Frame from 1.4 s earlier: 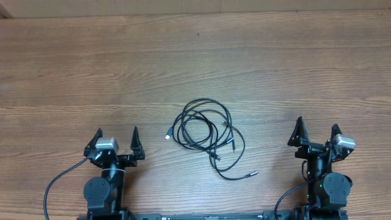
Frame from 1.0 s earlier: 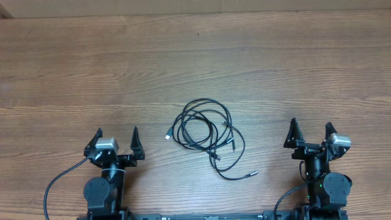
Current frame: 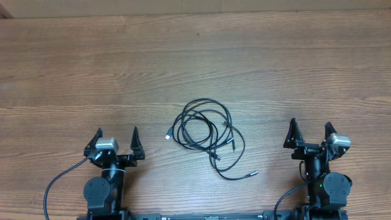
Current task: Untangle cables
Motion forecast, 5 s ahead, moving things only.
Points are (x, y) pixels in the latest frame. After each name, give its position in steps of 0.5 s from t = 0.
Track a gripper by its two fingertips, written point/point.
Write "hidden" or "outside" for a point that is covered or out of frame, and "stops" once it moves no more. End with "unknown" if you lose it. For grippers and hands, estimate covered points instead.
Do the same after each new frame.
robot's right gripper: (294, 120)/(326, 124) (294, 120)/(326, 124) (314, 121)/(355, 118) outside (309, 38)/(346, 45) (325, 44)/(367, 54) (330, 96)/(374, 106) (283, 120)/(310, 133) (285, 71)/(314, 79) (292, 81)/(324, 90) (319, 119)/(359, 126)

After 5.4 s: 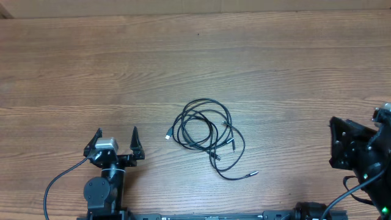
robot's left gripper: (102, 130)/(134, 128) (102, 130)/(134, 128) (102, 130)/(134, 128) (103, 130)/(136, 128) (66, 145)/(110, 139) outside/(67, 189) outside outside/(29, 64) (20, 72)/(80, 71) (124, 58)/(153, 62) (171, 98)/(184, 87)
robot's right gripper: (334, 120)/(343, 121) (319, 117)/(357, 124) (321, 117)/(356, 123) (318, 116)/(358, 123) (318, 116)/(358, 123) (318, 116)/(358, 124) (316, 117)/(355, 123) (316, 116)/(356, 122) (314, 120)/(354, 126) (312, 123)/(351, 131) (304, 114)/(340, 123)

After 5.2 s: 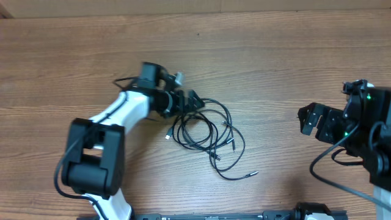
black cable with small black plugs: (207, 125) (210, 125) (205, 76) (174, 52) (134, 63) (152, 62) (185, 55) (205, 50) (207, 49) (205, 49) (210, 67)
black cable with silver tip: (213, 139) (214, 139) (213, 99) (186, 69) (144, 84) (155, 84) (181, 78) (204, 72) (208, 71) (207, 70) (217, 86)
coiled black USB-A cable: (199, 134) (200, 134) (195, 109) (184, 92) (141, 116) (143, 115) (158, 106) (192, 92) (199, 90) (196, 89) (210, 100)
robot's left gripper: (184, 110)/(204, 105) (194, 112)/(194, 112) (205, 47)/(205, 47) (155, 27)/(155, 27) (119, 37)/(119, 37) (163, 30)/(163, 30) (194, 20)/(194, 20) (202, 11)/(202, 11) (202, 12)/(202, 12) (202, 12)/(202, 12) (199, 11)/(205, 8)
robot's right gripper: (301, 113)/(337, 123) (299, 112)/(335, 122) (299, 112)/(335, 121) (295, 109)/(329, 119) (246, 100)/(264, 92) (187, 110)/(209, 93) (192, 100)/(217, 87) (192, 90)/(218, 81) (216, 60)/(233, 58) (216, 66)/(216, 66) (224, 69)/(224, 69)

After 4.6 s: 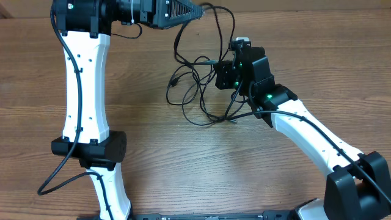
black cable with small black plugs: (204, 49) (212, 72) (219, 95) (222, 102) (223, 98) (223, 97) (226, 97) (234, 96) (240, 92) (258, 73) (267, 59)
black cable with silver tip: (206, 70) (219, 90) (232, 110) (237, 118) (237, 117) (238, 116) (243, 115) (251, 114) (256, 111) (269, 91) (275, 78)
coiled black USB-A cable: (195, 89) (213, 103) (231, 117) (239, 121) (240, 121) (241, 122) (246, 121) (252, 118) (253, 114) (267, 101) (275, 91)
robot's left gripper: (202, 12)/(202, 11) (195, 14)/(205, 9) (199, 50)/(223, 60) (218, 70)/(231, 85) (223, 65)/(231, 76) (203, 49)/(225, 70) (202, 39)/(224, 60) (206, 44)/(228, 64) (219, 54)/(239, 80) (225, 62)/(243, 87) (242, 47)/(257, 75)
robot's right gripper: (217, 66)/(217, 66) (227, 69)/(227, 69) (251, 79)/(251, 79) (249, 82)/(249, 82) (246, 84)/(246, 84) (246, 89)/(246, 89) (242, 94)/(242, 94) (264, 86)/(264, 86) (276, 76)/(276, 76) (299, 39)/(299, 39) (293, 40)/(293, 40)

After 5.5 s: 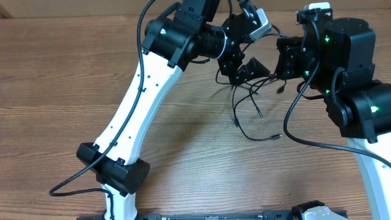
black cable with small black plugs: (249, 67) (244, 73) (234, 66) (209, 61) (169, 59) (116, 60) (136, 51) (183, 47) (226, 56) (240, 69) (241, 72)
black cable with silver tip: (260, 89) (261, 95) (261, 83) (291, 70) (330, 72) (353, 95) (352, 92) (349, 90) (348, 90) (348, 90) (337, 91)
coiled black USB-A cable: (261, 94) (257, 101) (257, 98) (276, 94) (304, 96) (330, 111) (335, 114) stops
robot's left gripper: (256, 42)/(269, 72) (255, 48)/(257, 52) (219, 38)/(219, 38) (168, 36)/(168, 36) (89, 38)/(90, 38) (92, 29)/(92, 29) (146, 20)/(146, 20) (204, 0)/(204, 0) (259, 37)/(259, 37) (247, 60)/(270, 61) (226, 27)/(257, 31)
robot's right gripper: (280, 44)/(280, 44) (273, 48)/(273, 48) (294, 46)/(294, 46) (357, 43)/(357, 43) outside outside outside outside (390, 63)/(390, 63) (387, 62)/outside (388, 61)/(388, 61)

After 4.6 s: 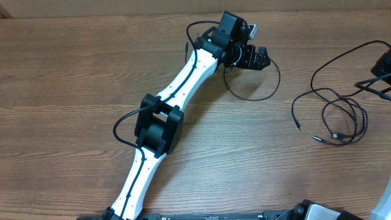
black cable with silver tip: (348, 90) (335, 91) (323, 92) (320, 93) (321, 87) (324, 58) (327, 29) (347, 32) (369, 60) (374, 72) (375, 52)
coiled black USB-A cable: (335, 114) (335, 114) (335, 114) (335, 114) (334, 112) (329, 102) (324, 93) stops
robot's left gripper: (246, 60)/(270, 61) (217, 17)/(251, 23) (182, 40)/(221, 49) (175, 44)/(215, 54) (172, 43)/(212, 52) (172, 43)/(212, 52) (172, 42)/(212, 52) (175, 43)/(214, 53) stops
robot's right gripper: (387, 62)/outside (388, 61)/(388, 61) (351, 61)/(385, 78) (311, 73)/(339, 85) (301, 72)/(319, 77) (326, 43)/(326, 43) outside outside outside outside outside

